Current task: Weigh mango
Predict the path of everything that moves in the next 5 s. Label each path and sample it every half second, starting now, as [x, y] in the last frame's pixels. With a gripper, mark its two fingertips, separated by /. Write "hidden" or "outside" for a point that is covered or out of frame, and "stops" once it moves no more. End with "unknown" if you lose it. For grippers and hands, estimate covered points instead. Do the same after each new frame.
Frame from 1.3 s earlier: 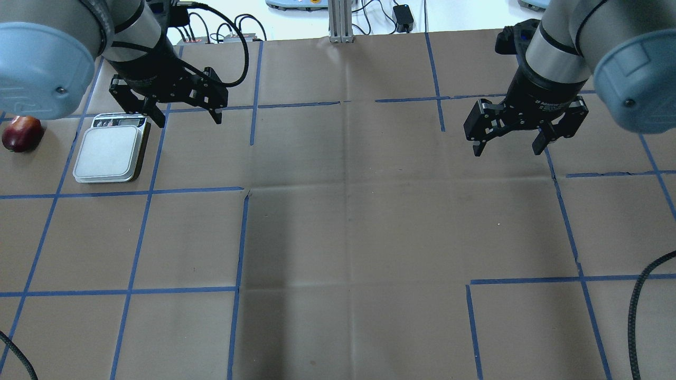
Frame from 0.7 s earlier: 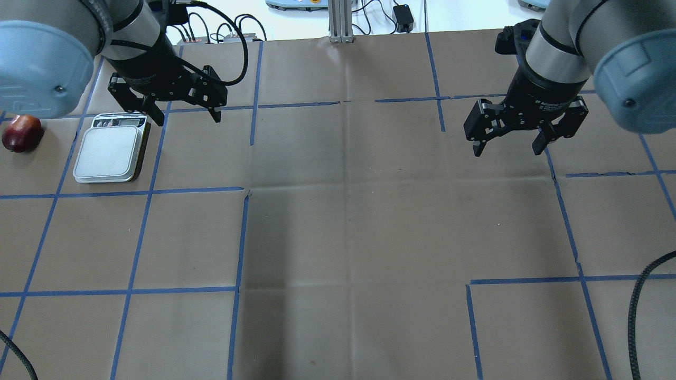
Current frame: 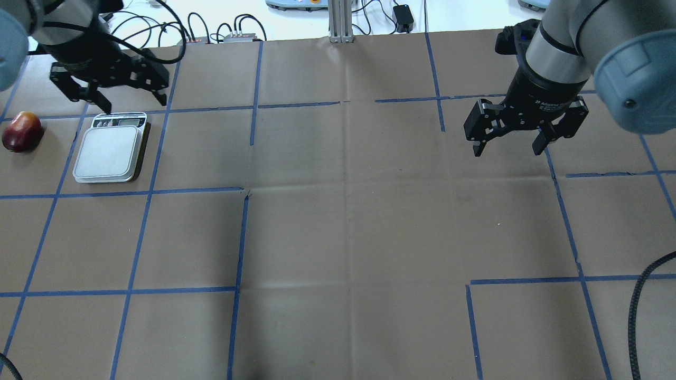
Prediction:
red mango: [22, 133] [22, 133] [22, 133] [22, 133] [22, 133] [22, 133] [18, 130] [25, 119] [43, 108] [60, 109] [77, 121]
robot's left gripper: [115, 113]/[168, 107] [14, 94]/[62, 91] outside outside outside/[19, 116] [14, 128]/[41, 130] [22, 131]/[42, 132] [3, 115]/[23, 116] [26, 103]/[48, 101] [79, 117]/[102, 114] [97, 136]/[120, 133]

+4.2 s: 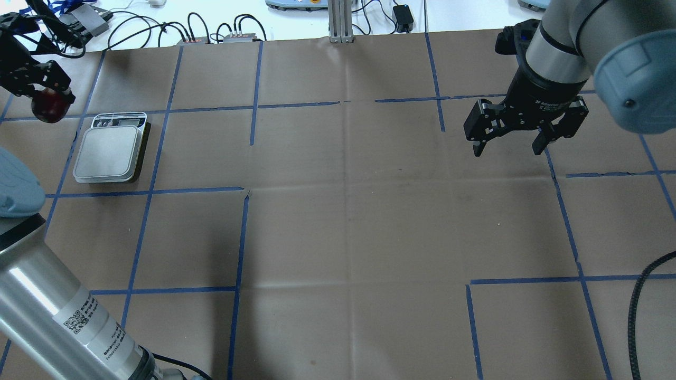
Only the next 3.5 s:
red mango: [51, 102] [67, 114] [84, 126] [99, 136] stops
robot's left gripper: [52, 106]/[75, 103] [91, 127]/[114, 124] [99, 140]/[123, 137] [71, 119]/[108, 115] [53, 105]/[98, 97] [121, 107]/[173, 98] [175, 124]/[229, 120] [164, 128]/[219, 127]

